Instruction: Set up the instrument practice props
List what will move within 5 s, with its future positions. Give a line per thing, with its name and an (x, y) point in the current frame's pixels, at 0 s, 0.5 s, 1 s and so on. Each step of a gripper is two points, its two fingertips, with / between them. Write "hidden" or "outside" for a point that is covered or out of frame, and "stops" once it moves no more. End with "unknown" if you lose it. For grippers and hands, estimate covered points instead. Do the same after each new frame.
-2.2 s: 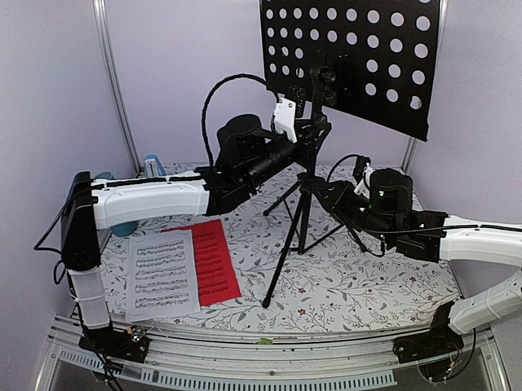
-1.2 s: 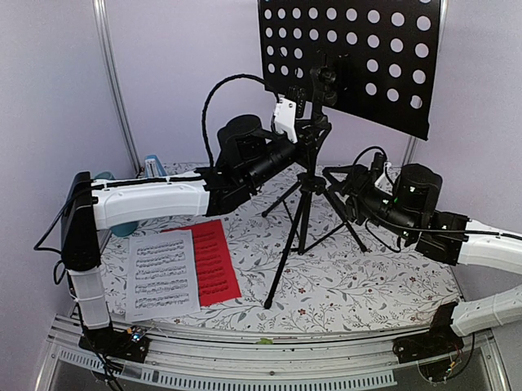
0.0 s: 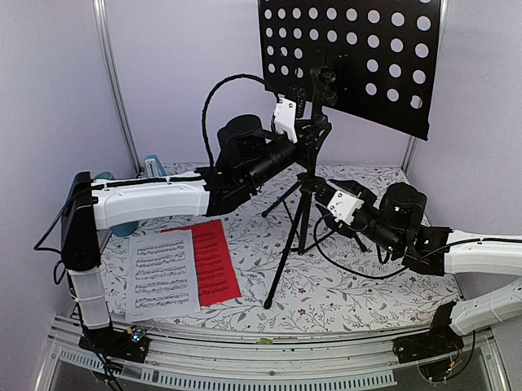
robot's left gripper: (322, 123)/(328, 126) (322, 123)/(328, 126) (321, 123)/(328, 126) (321, 123)/(327, 126) (317, 121)/(323, 124) (316, 121)/(322, 124) (316, 121)/(324, 124) (301, 118)/(331, 132) (282, 185)/(308, 194) (283, 234)/(302, 240) (287, 234)/(290, 235)
robot's right gripper: (317, 204)/(331, 181) (315, 198)/(324, 181) (317, 194)/(322, 185) (317, 192)/(323, 185) (314, 186)/(321, 186) (313, 188)/(321, 190) (328, 185)/(349, 182) (328, 190)/(347, 182) (328, 204)/(338, 195) (322, 203)/(327, 195) (321, 205)/(324, 199)

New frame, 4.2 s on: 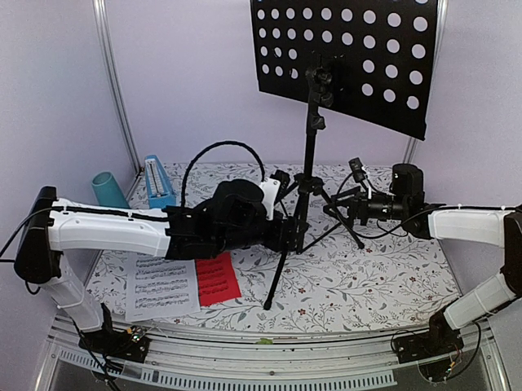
black music stand: (324, 114) (325, 113) (325, 112) (320, 114) (314, 116) (307, 118) (294, 117) (291, 116) (291, 116) (296, 116) (306, 115)
robot's left gripper: (283, 217)/(306, 226) (285, 237)/(295, 240) (287, 230)/(290, 232) (294, 218)/(296, 220) (281, 195)/(291, 204) (268, 176)/(289, 192) (244, 158)/(270, 170) (252, 191)/(278, 197) (290, 201)/(309, 201) (298, 202)/(301, 202) (301, 205)/(304, 205)
robot's right gripper: (325, 209)/(333, 199) (321, 204)/(325, 196) (321, 203)/(325, 198) (333, 205)/(338, 200) (321, 223)/(327, 218) (306, 235)/(313, 230) (288, 234)/(298, 229) (300, 217)/(319, 209) (333, 195)/(355, 193) (335, 198)/(357, 196) (336, 197)/(359, 195)

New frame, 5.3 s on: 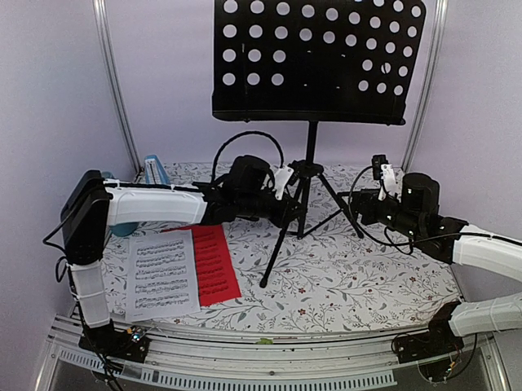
black music stand: (314, 115) (312, 116) (314, 118) (312, 121) (309, 123) (307, 124) stops
robot's left gripper: (302, 209)/(304, 210) (294, 214)/(295, 216) (298, 217)/(299, 219) (296, 222)/(297, 224) (293, 225)/(294, 227) (291, 227)/(292, 229) (281, 235)/(286, 241) (258, 233)/(269, 241) (172, 232)/(196, 226) (118, 237)/(141, 226) (127, 235)/(144, 228)
robot's right gripper: (339, 195)/(362, 192) (332, 202)/(352, 195) (329, 206)/(348, 198) (327, 212)/(345, 204) (326, 215)/(344, 207) (329, 220)/(346, 213) (326, 224)/(344, 218) (338, 214)/(356, 211) (339, 232)/(352, 229) (331, 238)/(342, 233) (332, 243)/(344, 239)

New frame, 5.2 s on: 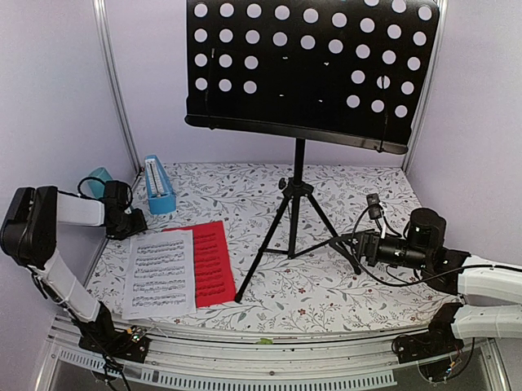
white sheet music: (160, 275) (161, 275) (162, 275) (166, 276) (180, 277) (193, 278) (189, 285) (194, 256) (199, 222) (211, 197) (237, 163)
robot's left gripper: (130, 231)/(144, 225) (128, 239)/(141, 232) (128, 241)/(139, 236) (136, 240)/(136, 240) (156, 222)/(156, 222) (180, 214)/(180, 214) (174, 225)/(174, 225) (163, 200)/(163, 200) (156, 137)/(156, 137) (154, 118)/(154, 118) (168, 113)/(178, 113)
robot's right gripper: (330, 243)/(342, 239) (329, 241)/(340, 237) (329, 241)/(340, 237) (330, 242)/(341, 238) (333, 242)/(343, 237) (332, 249)/(340, 234) (293, 280)/(303, 258) (264, 272)/(274, 252) (238, 246)/(247, 223) (242, 219)/(243, 218) (268, 164)/(268, 164)

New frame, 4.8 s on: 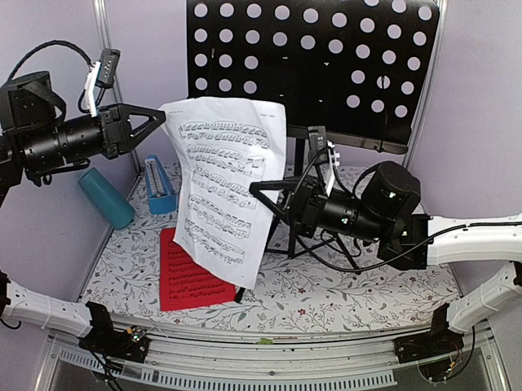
white sheet music: (225, 188) (265, 118) (299, 57) (288, 38) (286, 32) (288, 31) (285, 34) (261, 33) (242, 34) (240, 38) (240, 39)
robot's left gripper: (159, 116)/(165, 116) (187, 101)/(197, 101) (200, 87)/(208, 86) (208, 78)/(214, 77) (212, 78)/(217, 77) (218, 77)/(218, 77) (219, 76)/(219, 76) (220, 75)/(220, 75) (221, 75)/(221, 75) (221, 75)/(221, 75) (220, 77)/(227, 78)
robot's right gripper: (250, 189)/(250, 189) (300, 107)/(300, 107) (336, 45)/(336, 45) (328, 30)/(328, 30) (331, 23)/(331, 23) (336, 22)/(336, 22) (330, 27)/(330, 27) (296, 25)/(296, 25) (276, 26)/(276, 26) (275, 31)/(275, 31) (266, 40)/(280, 35)

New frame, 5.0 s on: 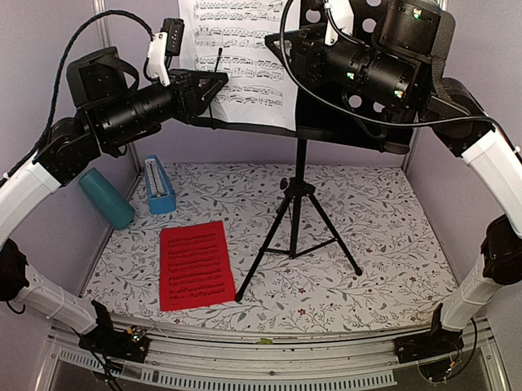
red sheet music: (196, 265) (196, 265) (196, 265) (196, 265) (196, 265) (195, 263) (195, 259) (194, 256) (208, 254) (223, 251) (242, 245)
robot's left gripper: (220, 77)/(227, 78) (211, 77)/(221, 79) (170, 103)/(180, 101) (168, 208)/(182, 205) (162, 248)/(184, 243) (158, 265)/(180, 260) (170, 257)/(170, 257) (171, 239)/(171, 239) (155, 232)/(155, 232) (182, 226)/(182, 226) (202, 226)/(205, 226)
robot's right gripper: (266, 40)/(281, 35) (285, 36)/(313, 31) (289, 82)/(317, 74) (307, 164)/(331, 147) (302, 224)/(323, 204) (300, 236)/(316, 214) (295, 236)/(313, 215) (283, 232)/(305, 217) (271, 230)/(292, 222) (264, 232)/(280, 233) (272, 231)/(273, 231)

